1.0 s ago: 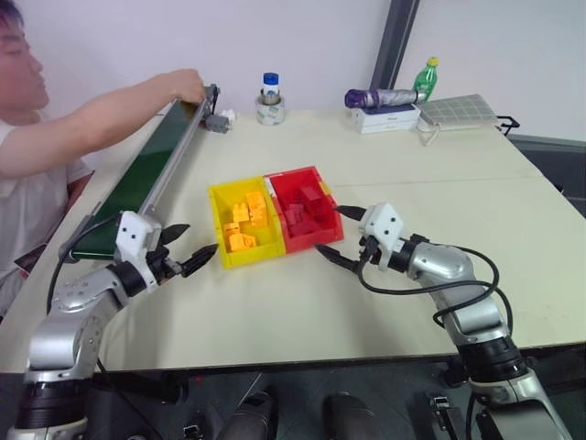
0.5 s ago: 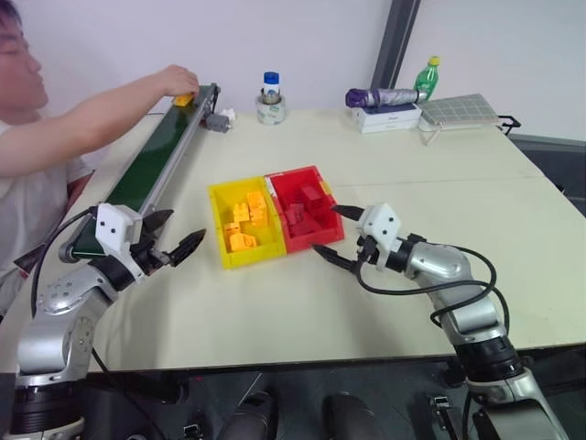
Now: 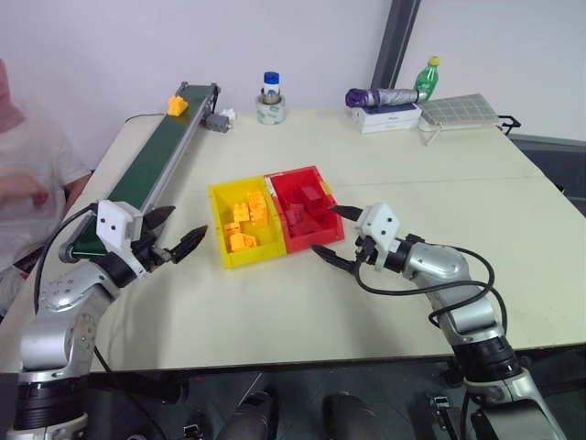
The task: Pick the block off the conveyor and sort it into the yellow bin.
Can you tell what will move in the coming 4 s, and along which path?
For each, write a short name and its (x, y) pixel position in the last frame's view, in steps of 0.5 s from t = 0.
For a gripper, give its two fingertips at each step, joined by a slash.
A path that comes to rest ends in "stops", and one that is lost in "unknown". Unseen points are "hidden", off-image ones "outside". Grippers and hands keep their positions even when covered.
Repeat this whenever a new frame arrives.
yellow toy block: (177, 106) (172, 115) (165, 126) (157, 138) (148, 152) (138, 166) (126, 182) (119, 191) (131, 179)
left gripper: (176, 207)/(208, 225) (132, 198)/(175, 206) (108, 200)/(150, 204) (94, 208)/(137, 209) (81, 220)/(124, 216) (65, 223)/(110, 216) (78, 202)/(122, 200) (97, 187)/(132, 184) (116, 171)/(146, 172)
right gripper: (328, 208)/(309, 244) (324, 208)/(306, 246) (321, 209)/(303, 246) stops

